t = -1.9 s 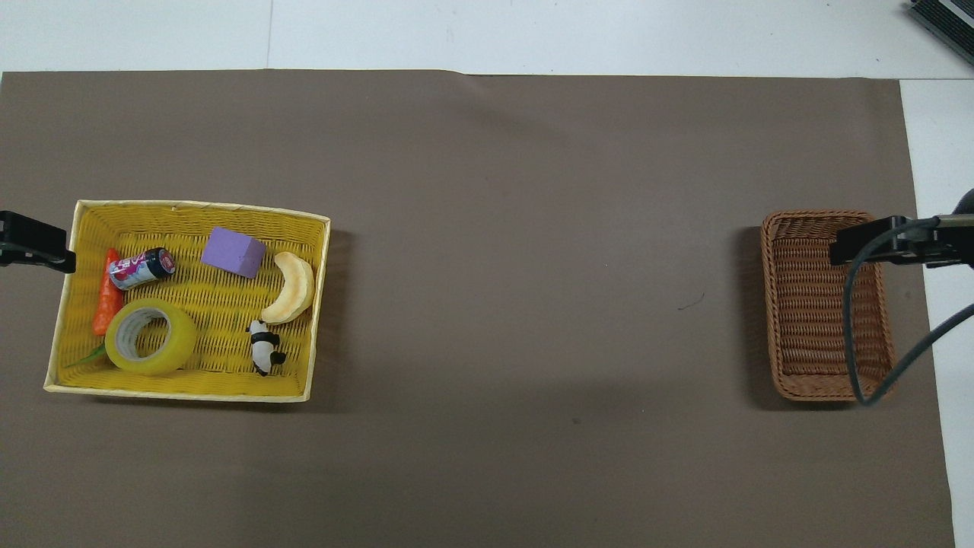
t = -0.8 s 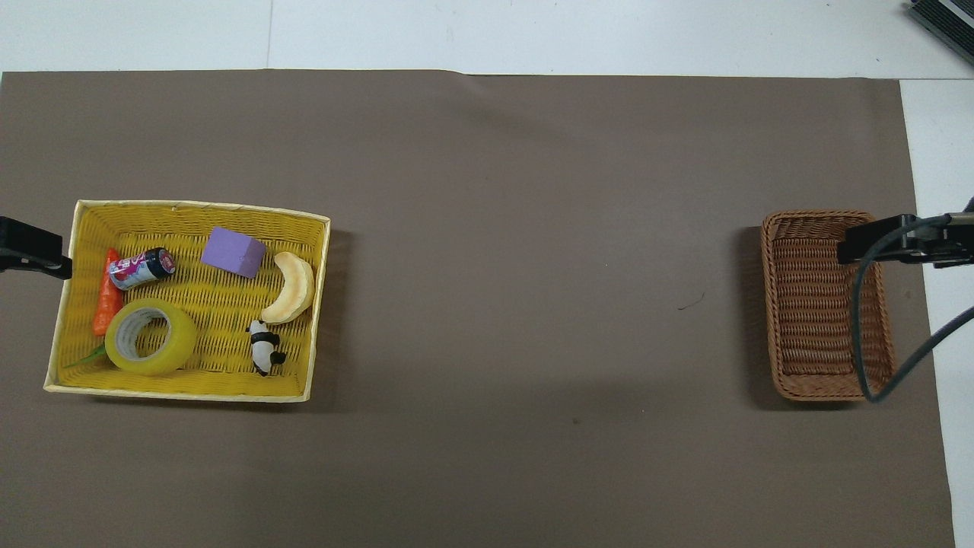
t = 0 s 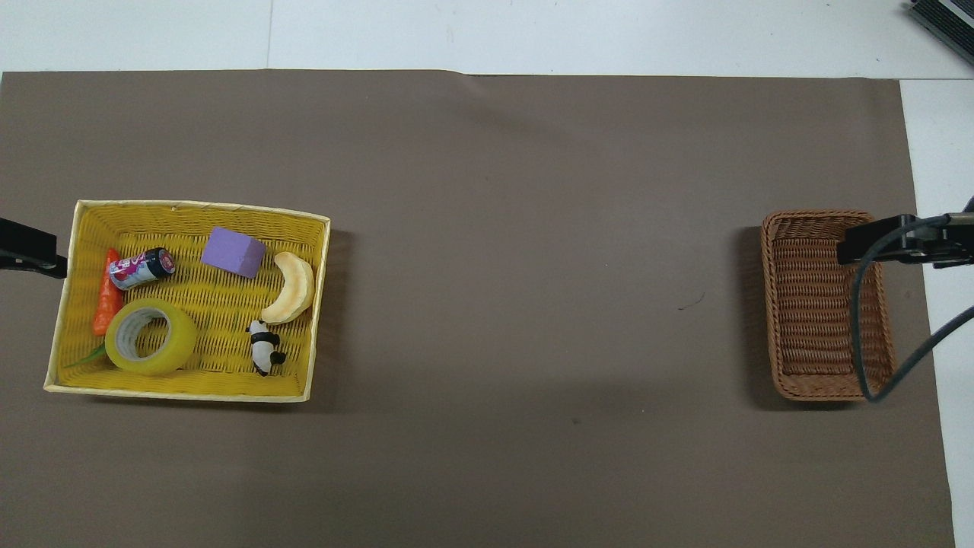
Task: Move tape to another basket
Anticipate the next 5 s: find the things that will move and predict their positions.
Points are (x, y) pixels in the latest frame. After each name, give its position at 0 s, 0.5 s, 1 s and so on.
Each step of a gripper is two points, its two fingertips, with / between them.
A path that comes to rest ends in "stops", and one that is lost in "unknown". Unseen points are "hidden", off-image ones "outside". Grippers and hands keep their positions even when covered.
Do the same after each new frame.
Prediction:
robot's left gripper: (55, 268)/outside (67, 283)/outside (78, 306)/(0, 306) (97, 319)/(28, 318) (122, 327)/(60, 327) (141, 337)/(110, 338) (143, 337)/(112, 338) (140, 325)/(108, 327) (138, 318)/(105, 320) (142, 318)/(108, 323) (145, 322)/(127, 325)

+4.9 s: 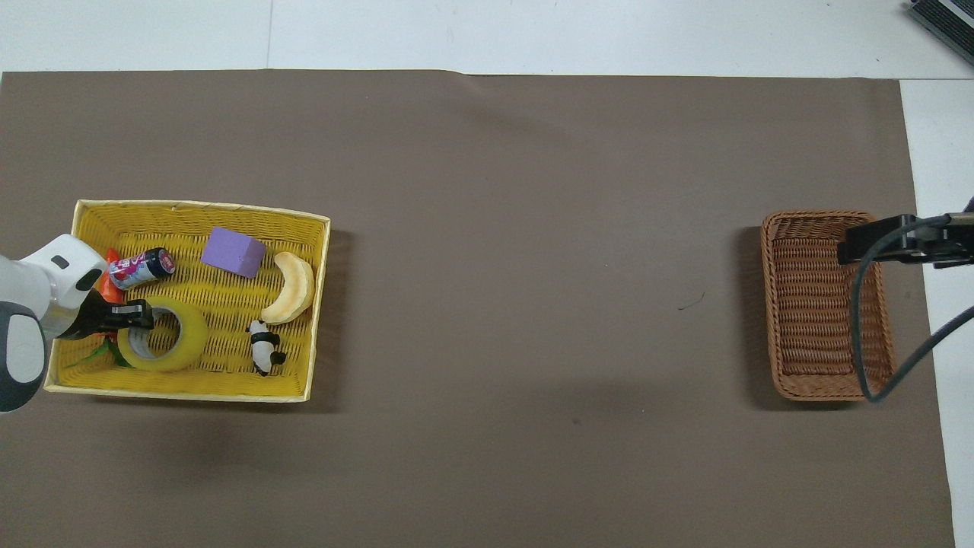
yellow tape roll: (161, 335) (167, 320) (164, 315) (121, 289) (99, 266) (153, 260) (246, 260) (358, 280) (423, 278) (466, 275) (482, 273)
robot's left gripper: (148, 321)/(123, 326) (143, 322)/(131, 325) (139, 319)/(126, 321) (97, 288)/(82, 290) (53, 269)/(36, 272) (115, 267)/(97, 270) (218, 268)/(202, 273) (328, 285)/(314, 289) (411, 294)/(397, 296) (438, 275)/(423, 278) (449, 276)/(434, 279)
robot's right gripper: (936, 257)/(845, 253) (936, 257)/(845, 253) (943, 258)/(851, 254) (943, 266)/(852, 262) (890, 272)/(810, 268) (794, 259)/(731, 245) (663, 251)/(615, 224) (525, 243)/(481, 206) (490, 255)/(447, 221) (500, 264)/(455, 241) (486, 258)/(460, 244)

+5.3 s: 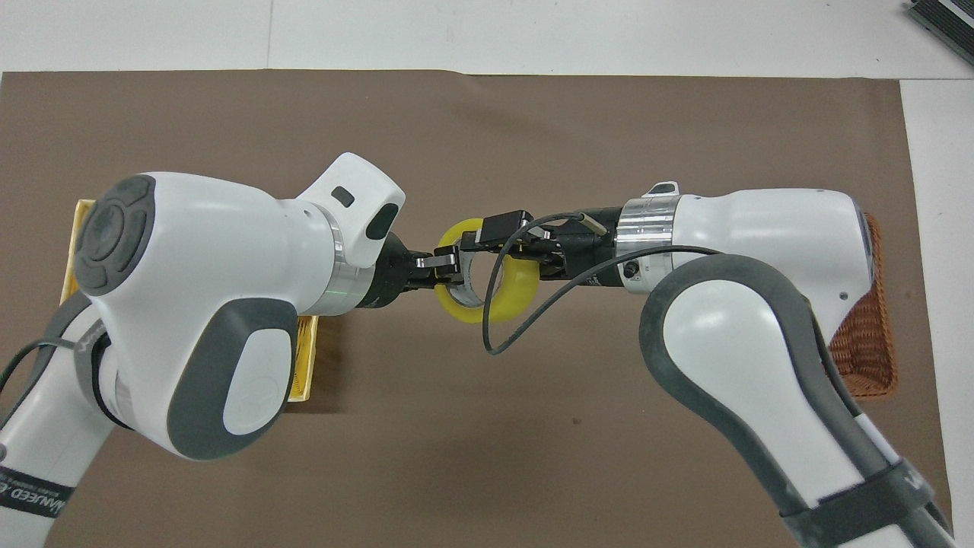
yellow tape roll: (487, 271) (514, 260) (567, 248) (698, 240) (822, 253) (868, 263) (851, 263) (829, 280) (814, 288) (809, 297) (808, 297)
robot's left gripper: (456, 272)/(436, 276) (462, 253)/(399, 269) (362, 241)/(303, 266) (229, 233)/(160, 260) (129, 263)/(48, 280) (107, 275)/(21, 290) (94, 274)/(8, 291) stops
robot's right gripper: (487, 255)/(464, 242) (480, 252)/(479, 252) (523, 234)/(523, 234) (682, 226)/(681, 226) (807, 255)/(806, 255) (847, 270)/(845, 270) (834, 273)/(829, 276) (817, 288)/(805, 293) (833, 282)/(785, 305) (836, 267)/(780, 280) (810, 243)/(746, 240)

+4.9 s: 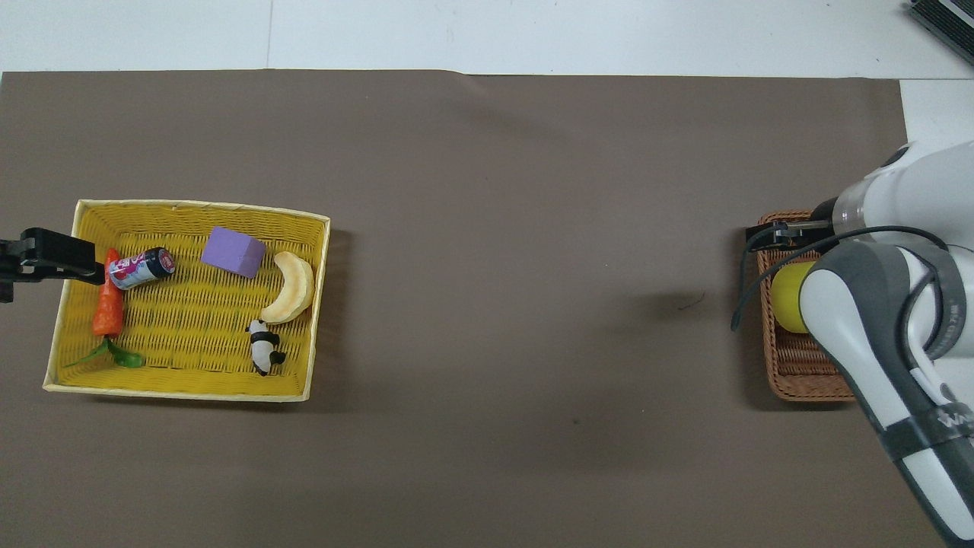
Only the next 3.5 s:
robot's right gripper: (815, 243)/(752, 244) (816, 251)/(744, 243) (910, 271)/(819, 258) (948, 282)/(852, 272) (940, 281)/(846, 273) (954, 279)/(859, 270) stops

